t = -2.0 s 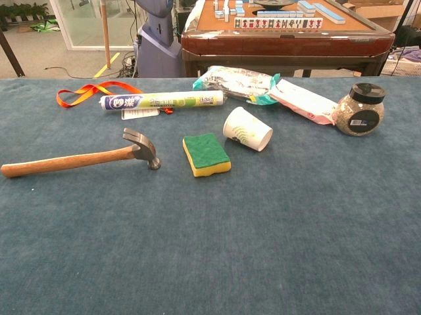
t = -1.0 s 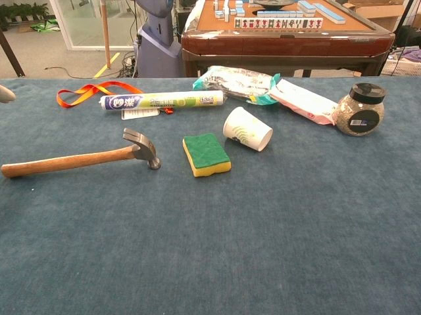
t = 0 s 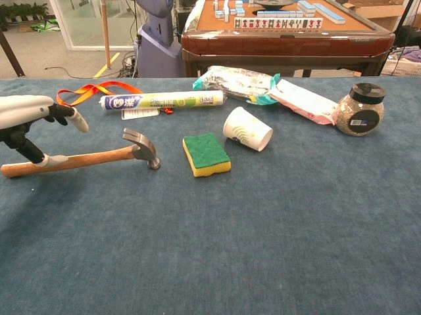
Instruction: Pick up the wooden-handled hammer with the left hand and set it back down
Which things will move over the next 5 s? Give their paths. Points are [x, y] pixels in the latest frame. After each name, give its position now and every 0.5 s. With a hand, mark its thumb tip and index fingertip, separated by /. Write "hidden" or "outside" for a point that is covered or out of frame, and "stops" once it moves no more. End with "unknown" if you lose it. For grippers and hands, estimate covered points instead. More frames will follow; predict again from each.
wooden-handled claw hammer: [86, 157] [86, 157] [86, 157] [86, 157] [86, 157] [86, 157] [86, 157] [86, 156] [87, 151] [90, 142] [97, 130]
left five-fingered robot hand: [68, 158]/[87, 131] [84, 163]/[101, 137] [84, 168]/[99, 143] [90, 175]/[104, 152] [91, 173]/[105, 154] [93, 167]/[106, 154] [99, 165]/[107, 152] [101, 161]/[108, 148] [104, 156]/[110, 144] [109, 147]/[113, 136] [117, 134]/[123, 125]

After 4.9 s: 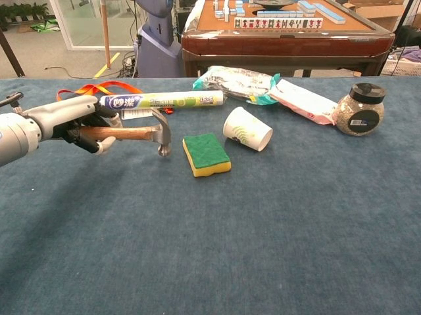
wooden-handled claw hammer: [93, 133] [112, 116] [130, 106] [139, 118] [146, 121] [147, 127] [142, 107] [143, 122] [142, 107] [96, 110] [90, 129]
left five-fingered robot hand: [114, 138]/[120, 129] [127, 120]/[134, 110] [143, 111]/[151, 99] [155, 124]/[164, 114] [165, 128]/[173, 117] [165, 133]/[174, 124] [158, 113]/[165, 102] [161, 129]/[169, 119] [159, 114]/[166, 102] [114, 115]/[122, 104] [110, 136]/[120, 126]

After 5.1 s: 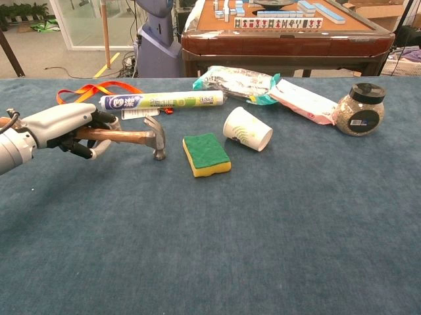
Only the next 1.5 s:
wooden-handled claw hammer: [89, 133] [90, 150] [92, 171] [92, 171]
left five-fingered robot hand: [110, 140]/[119, 131] [105, 140]/[123, 124] [41, 119]/[62, 96] outside

